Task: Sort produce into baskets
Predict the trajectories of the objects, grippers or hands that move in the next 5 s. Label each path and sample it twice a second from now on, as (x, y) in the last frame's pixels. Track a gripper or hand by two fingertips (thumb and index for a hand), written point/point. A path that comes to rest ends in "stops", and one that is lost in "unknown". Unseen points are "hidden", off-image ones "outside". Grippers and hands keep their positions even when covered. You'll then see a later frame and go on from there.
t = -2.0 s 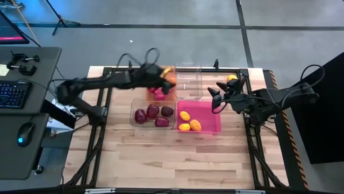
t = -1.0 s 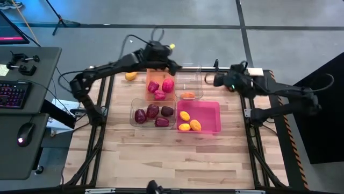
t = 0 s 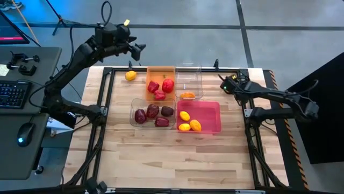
plump orange pepper: hidden hidden hidden hidden hidden hidden (230, 87) hidden hidden (235, 91) (236, 91)
robot's right gripper: (232, 84)/(236, 92) (227, 84)/(231, 91) (220, 80)/(227, 85) (218, 81)/(223, 91) (226, 83)/(227, 94) (232, 82)/(233, 93) (231, 83)/(231, 93) (227, 94)/(233, 103) (225, 94)/(234, 100) (228, 88)/(239, 92) (233, 87)/(244, 90)

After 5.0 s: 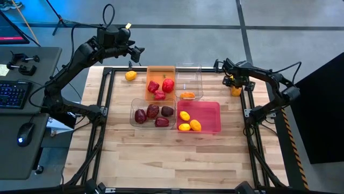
plump orange pepper: (236, 91) (235, 90) (234, 89) (233, 89) (224, 80) (214, 70) (196, 74) (190, 85) stops
robot's left gripper: (135, 43)/(144, 49) (135, 43)/(144, 49) (135, 43)/(144, 49) (135, 43)/(144, 49) (135, 43)/(144, 49) (134, 43)/(143, 48) (130, 41)/(140, 46) (127, 47)/(138, 51) (121, 57)/(131, 61) (125, 70)/(133, 75) (126, 73)/(134, 79)
robot's right gripper: (233, 87)/(244, 90) (230, 84)/(241, 87) (231, 92)/(242, 95) (228, 86)/(239, 88) (224, 87)/(235, 90) (219, 82)/(226, 83) (191, 76)/(198, 76) (187, 73)/(194, 75) (183, 72)/(188, 73) stops

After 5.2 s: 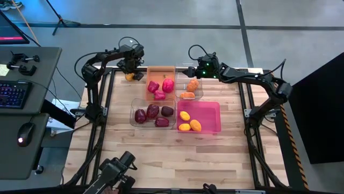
yellow-orange oval fruit: (131, 76) (144, 77) (158, 78) (176, 101) (183, 110) (190, 119) stops
small yellow lemon: (184, 116) (184, 116) (184, 116) (184, 116) hidden hidden (183, 109) stops
robot's left gripper: (127, 75)/(134, 80) (127, 64)/(131, 67) (152, 67)/(157, 71) (186, 104)/(188, 110) (194, 112)/(197, 118) (190, 101)/(195, 111) (155, 87)/(164, 98) (149, 72)/(157, 80) (143, 61)/(150, 69) (139, 58)/(147, 65) (139, 58)/(147, 65)
robot's right gripper: (182, 72)/(188, 73) (184, 69)/(190, 69) (196, 59)/(202, 57) (197, 71)/(200, 68) (198, 76)/(203, 72) (206, 74)/(212, 72) (218, 85)/(227, 86) (222, 84)/(232, 87) (228, 80)/(236, 86) (229, 78)/(235, 84) (229, 77)/(235, 83)

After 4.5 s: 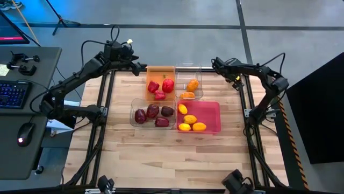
round yellow lemon: (235, 78) hidden hidden hidden (207, 104) (206, 108) (207, 111) (207, 116) (209, 117) hidden (209, 117)
robot's left gripper: (139, 58)/(147, 65) (139, 58)/(147, 65) (138, 55)/(145, 64) (137, 50)/(141, 59) (151, 71)/(153, 78) (154, 86)/(156, 94) (154, 98)/(156, 108) (151, 94)/(152, 104) (140, 92)/(139, 102) (135, 97)/(134, 106) (135, 99)/(135, 108)
robot's right gripper: (229, 78)/(235, 84) (229, 77)/(235, 83) (229, 77)/(231, 79) (206, 83)/(210, 83) (207, 108)/(210, 106) (206, 112)/(209, 110) (207, 116)/(209, 113) (204, 116)/(213, 109) (205, 116)/(214, 108) (204, 114)/(211, 106) (215, 108)/(214, 102)

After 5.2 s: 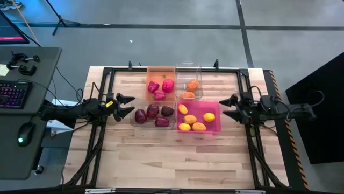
human hand: outside outside outside outside outside outside outside outside outside (1, 150)/(12, 141) (11, 138)/(23, 125)
robot's right gripper: (221, 111)/(218, 102) (224, 120)/(218, 108) (217, 122)/(214, 111) stops

